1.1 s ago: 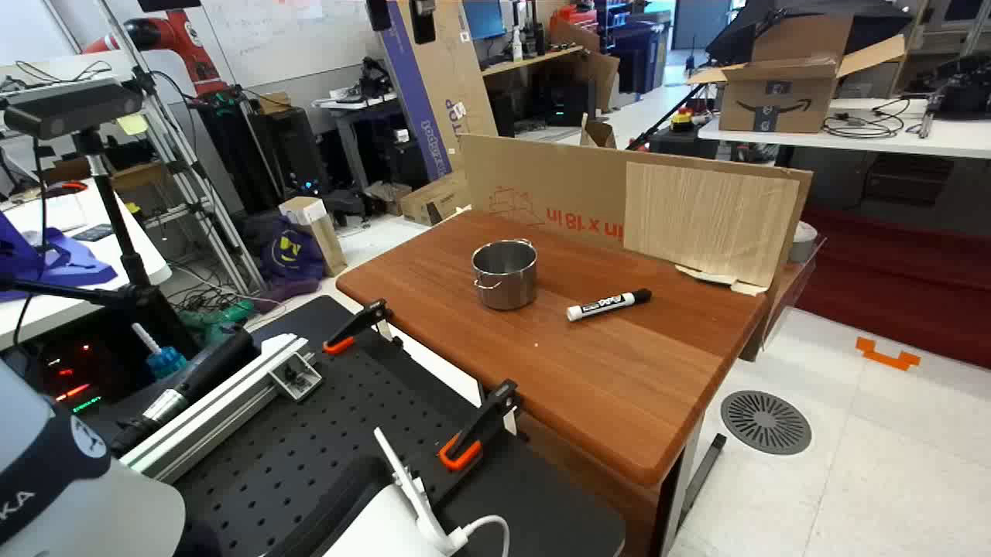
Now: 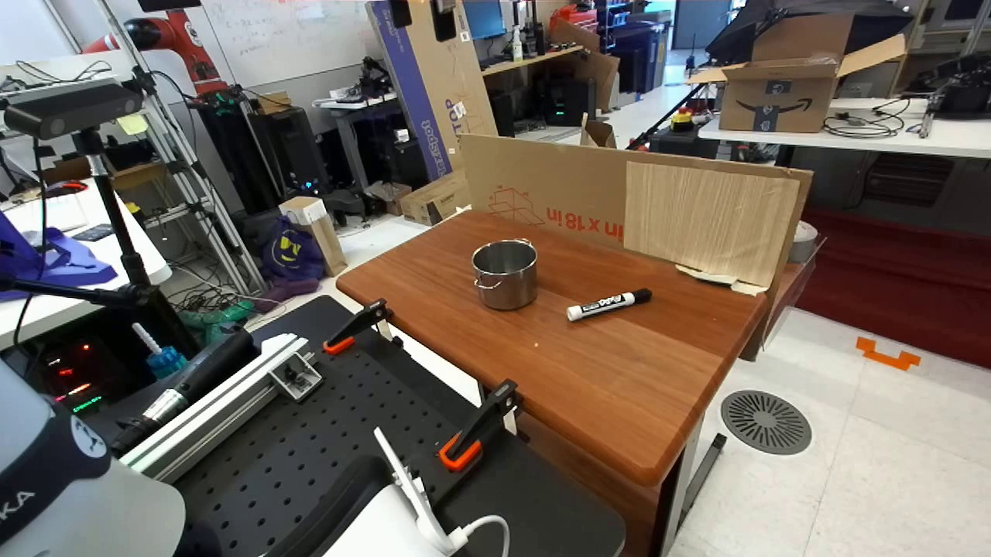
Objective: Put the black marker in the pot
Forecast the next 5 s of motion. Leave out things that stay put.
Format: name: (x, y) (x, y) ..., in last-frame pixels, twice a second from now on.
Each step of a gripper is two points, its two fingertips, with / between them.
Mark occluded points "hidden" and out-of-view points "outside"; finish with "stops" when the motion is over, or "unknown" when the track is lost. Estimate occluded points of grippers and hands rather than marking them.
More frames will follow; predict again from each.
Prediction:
black and white marker: (609, 305) (609, 305) (609, 305) (609, 305) (609, 305) (609, 305) (608, 302) (605, 294) (604, 269) (603, 231) (592, 214)
gripper: (446, 38)/(405, 27) (528, 93)/(490, 76) (603, 160)/(565, 134) (642, 221)/(609, 188) (645, 271)/(617, 235) (644, 304)/(619, 266) (642, 311)/(626, 284) (641, 296)/(636, 287) (648, 277)/(644, 269) (657, 218)/(651, 211) (630, 196)/(624, 189)

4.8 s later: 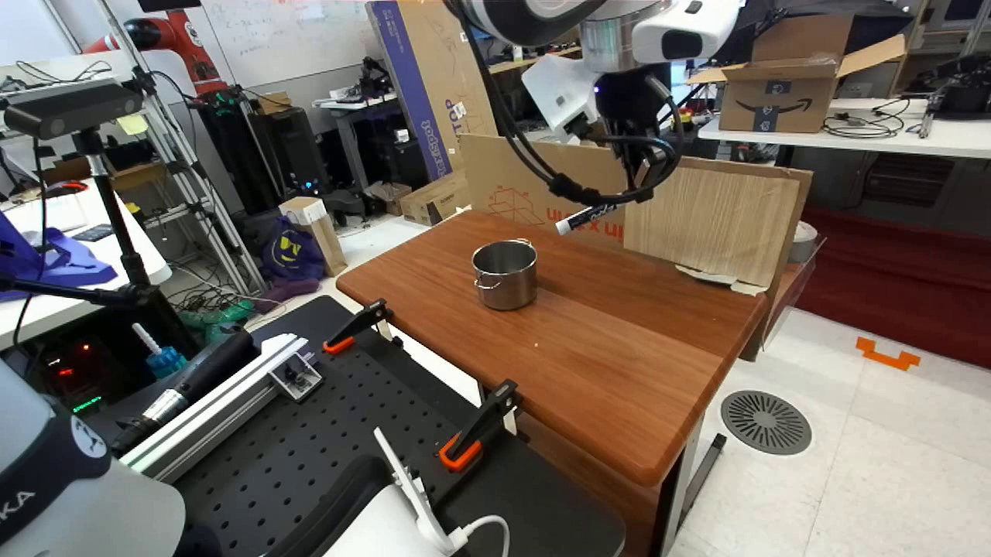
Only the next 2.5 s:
black and white marker: (602, 209) (578, 221) (553, 234) (538, 244) (525, 254) (513, 263)
gripper: (644, 199)/(638, 192) (609, 204)/(603, 197) (585, 214)/(579, 208) (568, 227)/(563, 221) (574, 226)/(560, 212) (580, 225)/(552, 198)

